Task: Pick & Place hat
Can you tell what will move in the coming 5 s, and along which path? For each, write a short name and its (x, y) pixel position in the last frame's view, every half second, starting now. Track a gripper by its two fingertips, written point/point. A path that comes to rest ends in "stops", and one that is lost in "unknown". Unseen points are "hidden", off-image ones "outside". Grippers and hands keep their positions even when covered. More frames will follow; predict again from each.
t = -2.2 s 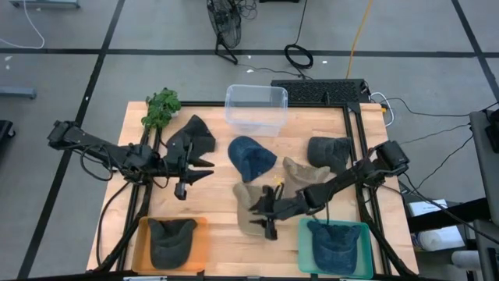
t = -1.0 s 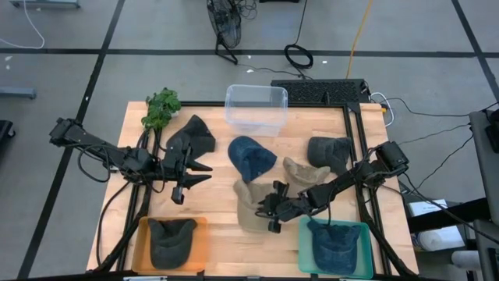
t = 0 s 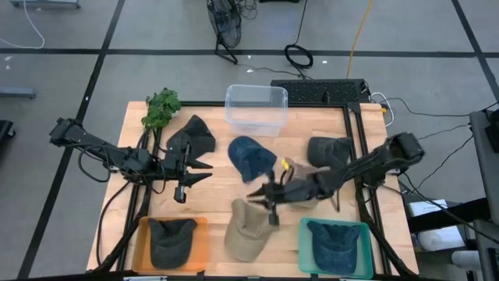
beige cap: (248, 230) (248, 230) (247, 229) (244, 222) (240, 221) (238, 215) (236, 209) (235, 206) (235, 206) (235, 205) (237, 193)
robot's right gripper: (247, 202)/(247, 199) (246, 239)/(245, 228) (248, 239)/(248, 229) (248, 226)/(248, 225) (245, 229)/(245, 229) (241, 219)/(241, 219) (240, 213)/(240, 213) (241, 213)/(241, 213) (241, 213)/(241, 213) (241, 212)/(241, 212) (239, 205)/(239, 205)

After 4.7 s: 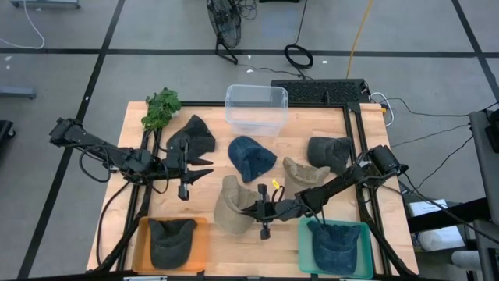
beige cap: (235, 205) (238, 186) (246, 143) (255, 105) (256, 102) (257, 98) (261, 102) (264, 107) (264, 112) (266, 117) (267, 120)
robot's left gripper: (213, 163)/(213, 170) (213, 164)/(214, 170) (213, 161)/(214, 168) (213, 156)/(214, 162) (214, 138)/(216, 143) stops
robot's right gripper: (241, 211)/(241, 211) (238, 200)/(238, 200) (251, 149)/(251, 149) (257, 115)/(257, 115) (261, 104)/(261, 104) (257, 109)/(257, 109) (264, 105)/(264, 105) (266, 117)/(266, 117) (265, 118)/(265, 116) (262, 115)/(264, 108) (271, 122)/(273, 116)

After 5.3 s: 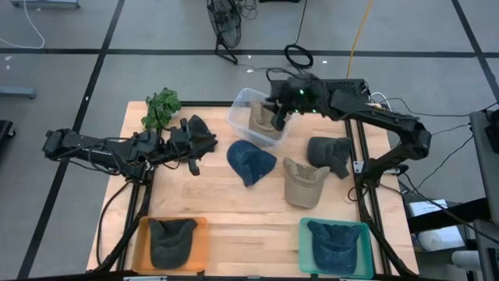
clear plastic bin: (260, 117) (260, 119) (259, 119) (259, 119) (261, 119) (266, 119) (272, 118) (271, 117) (265, 116) (261, 115) (262, 113)
robot's right gripper: (263, 106)/(265, 101) (262, 121)/(264, 118) (266, 130)/(267, 126) (262, 135)/(263, 132) (263, 125)/(263, 125) (261, 108)/(261, 108) (274, 109)/(275, 107) (293, 118)/(297, 112) (292, 115)/(295, 111) (275, 101)/(276, 98) (265, 97)/(269, 88)

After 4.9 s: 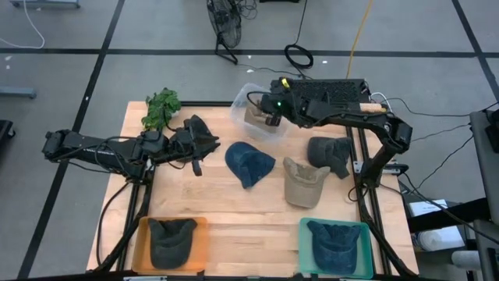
robot's left gripper: (219, 138)/(221, 143) (219, 139)/(221, 144) (226, 154)/(226, 160) (249, 158)/(250, 164) (243, 159)/(244, 165) (236, 159)/(237, 165) (235, 154)/(236, 160) (235, 146)/(236, 151) (251, 154)/(252, 160) (259, 134)/(262, 150) (253, 125)/(254, 137)
robot's right gripper: (267, 99)/(270, 89) (263, 126)/(267, 118) (271, 159)/(274, 152) (271, 148)/(274, 142) (268, 114)/(271, 109) (270, 110)/(276, 104) (274, 110)/(275, 109) (274, 113)/(274, 112) (284, 154)/(284, 153) (297, 153)/(297, 152) (298, 155)/(298, 154)

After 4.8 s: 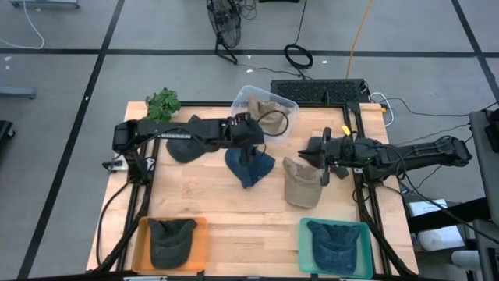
beige cap: (267, 115) (259, 112) (252, 110) (249, 107) (252, 106) (250, 109) stops
clear plastic bin: (264, 115) (258, 113) (253, 111) (250, 108) (252, 108) (251, 111) stops
robot's left gripper: (256, 131)/(257, 145) (250, 124)/(251, 132) (245, 121)/(247, 126) (242, 113)/(243, 117) (246, 116)/(248, 119) (246, 124)/(250, 135) (246, 124)/(252, 138) (254, 137)/(259, 147) (235, 155)/(236, 159) (225, 148)/(225, 149) (219, 149)/(219, 151)
robot's right gripper: (298, 154)/(298, 153) (298, 156)/(298, 155) (298, 156)/(298, 155) (298, 156)/(298, 155) (298, 156)/(298, 155) (298, 156)/(298, 155) (298, 156)/(298, 155) (297, 158)/(297, 157) (297, 161)/(297, 160) (283, 159)/(283, 158) (247, 173)/(250, 168)

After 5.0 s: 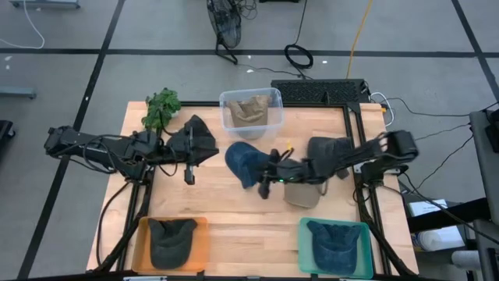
blue cap: (249, 163) (248, 163) (248, 164) (245, 179) (249, 207) (252, 225) (252, 225) (253, 225) (259, 226) (266, 227) (269, 227)
robot's left gripper: (219, 149)/(219, 151) (219, 155)/(219, 157) (218, 160)/(218, 162) stops
robot's right gripper: (247, 173)/(250, 168) (239, 170)/(243, 164) (240, 171)/(242, 167) (243, 179)/(243, 179) (259, 230)/(259, 230) (252, 224)/(253, 219) (254, 234)/(255, 225) (254, 231)/(255, 228) (261, 231)/(261, 231) (267, 225)/(267, 225) (269, 228)/(269, 223)

